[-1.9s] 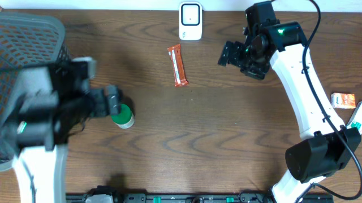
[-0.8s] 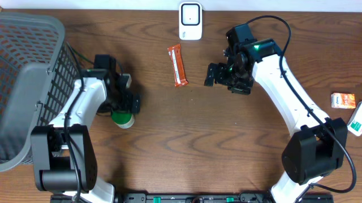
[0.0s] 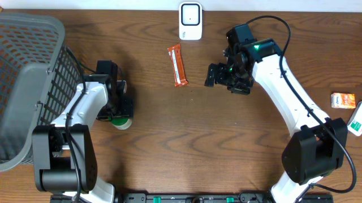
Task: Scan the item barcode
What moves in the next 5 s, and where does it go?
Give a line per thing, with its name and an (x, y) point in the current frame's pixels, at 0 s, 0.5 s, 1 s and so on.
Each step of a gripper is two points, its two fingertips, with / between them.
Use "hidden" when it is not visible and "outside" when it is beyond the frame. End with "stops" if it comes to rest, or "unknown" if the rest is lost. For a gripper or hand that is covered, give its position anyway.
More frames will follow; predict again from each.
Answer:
white jar with green lid: (121, 117) (123, 121) (126, 115) (123, 110) (123, 108) (123, 108) hidden hidden hidden hidden hidden
robot's left gripper: (112, 117)/(129, 116) (113, 125)/(128, 114) (126, 128)/(127, 104) (138, 126)/(140, 101) (122, 119)/(145, 102) (116, 98)/(142, 104) (106, 102)/(131, 110) (112, 110)/(129, 114) (115, 117)/(132, 116) (148, 120)/(160, 107) (158, 125)/(169, 102)
robot's right gripper: (206, 84)/(230, 90) (206, 84)/(230, 90) (206, 83)/(230, 89) (206, 82)/(230, 88) (206, 84)/(230, 90) (208, 96)/(231, 101) (199, 98)/(222, 101) (197, 97)/(220, 100) (198, 99)/(221, 102) (202, 108)/(224, 109) (202, 108)/(223, 109)

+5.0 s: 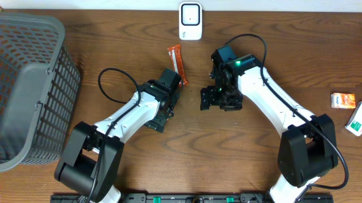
white jar with green lid: hidden hidden hidden (160, 109) (158, 109) (153, 112) stops
robot's left gripper: (158, 125)/(169, 102) (143, 126)/(162, 103) (104, 119)/(131, 102) (91, 121)/(120, 106) (91, 124)/(121, 110) (90, 127)/(121, 116) (90, 127)/(121, 116) (90, 127)/(121, 116) (85, 124)/(116, 112) (85, 120)/(116, 108) (111, 106)/(140, 101)
robot's right gripper: (202, 108)/(223, 109) (200, 110)/(223, 111) (177, 110)/(199, 118) (160, 113)/(180, 128) (151, 107)/(165, 129) (146, 102)/(159, 123) (149, 103)/(163, 123) (143, 100)/(160, 117) (140, 99)/(159, 115) (141, 104)/(167, 115) (222, 68)/(246, 85)

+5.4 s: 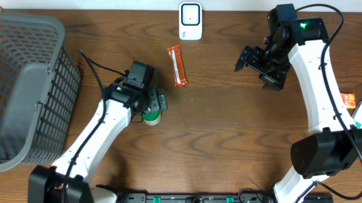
white jar with green lid: (151, 113) (151, 113) (153, 113) (160, 114) (162, 113) (164, 111) stops
robot's left gripper: (134, 109)/(160, 102) (137, 113)/(162, 102) (143, 114)/(157, 106) (151, 121)/(161, 106) (158, 126)/(156, 106) (160, 120)/(155, 96) (149, 130)/(151, 100) (88, 128)/(107, 104) (77, 136)/(101, 114) (75, 138)/(99, 116) (74, 139)/(100, 117)
robot's right gripper: (236, 70)/(262, 85) (235, 71)/(262, 84) (235, 71)/(262, 84) (236, 72)/(263, 85) (236, 74)/(263, 87) (236, 74)/(264, 86) (230, 78)/(256, 90) (163, 91)/(189, 107) (158, 100)/(178, 117) (157, 101)/(175, 118) (157, 107)/(173, 122)

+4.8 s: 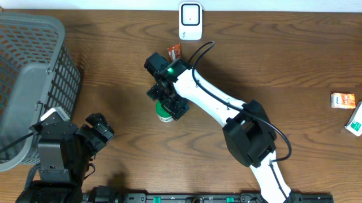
white jar with green lid: (165, 110) (164, 110) (166, 115) (177, 111) (191, 93) (194, 64) (197, 39) hidden hidden hidden (220, 68)
robot's left gripper: (74, 139)/(99, 117) (74, 140)/(100, 118) (75, 148)/(101, 126) stops
robot's right gripper: (156, 101)/(173, 117) (158, 109)/(169, 120) (150, 116)/(164, 125) (172, 110)/(186, 121) (178, 99)/(190, 111) (179, 73)/(191, 78) (184, 29)/(200, 29) (182, 13)/(198, 13) (188, 23)/(205, 19) (251, 47)/(270, 46) (220, 64)/(247, 64)

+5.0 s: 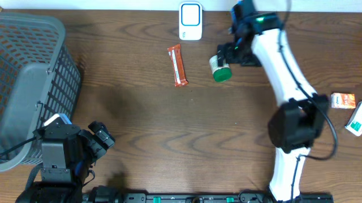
white jar with green lid: (220, 68) (211, 64) (206, 59) (211, 62) (209, 61) (229, 64) (279, 73) (329, 81) (356, 90) (355, 97) (353, 104)
robot's right gripper: (217, 66)/(244, 66) (197, 72)/(222, 69) (201, 69)/(225, 66) (199, 57)/(223, 60) (197, 59)/(217, 66) (207, 61)/(220, 67) (257, 66)/(271, 73) (323, 74)/(337, 84) (359, 95)/outside (350, 97)/outside (354, 64)/outside

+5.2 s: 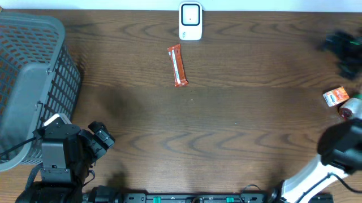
red-orange snack bar: (178, 65) (178, 65) (178, 65) (180, 66) (187, 84) (192, 94) stops
robot's left gripper: (75, 148)/(101, 126) (75, 148)/(101, 126) (75, 152)/(101, 130) (75, 154)/(101, 132) (75, 154)/(101, 132) (75, 154)/(101, 132) (75, 154)/(101, 132) (75, 154)/(101, 132) (75, 154)/(101, 132) (75, 154)/(101, 132) (74, 161)/(102, 140)
robot's right gripper: (308, 44)/(328, 66) (203, 43)/(228, 52) (177, 74)/(195, 77) (182, 76)/(187, 77) (191, 94)/(191, 94) (182, 111)/(200, 112) (177, 96)/(202, 95) (182, 86)/(204, 88) (183, 84)/(201, 87) stops

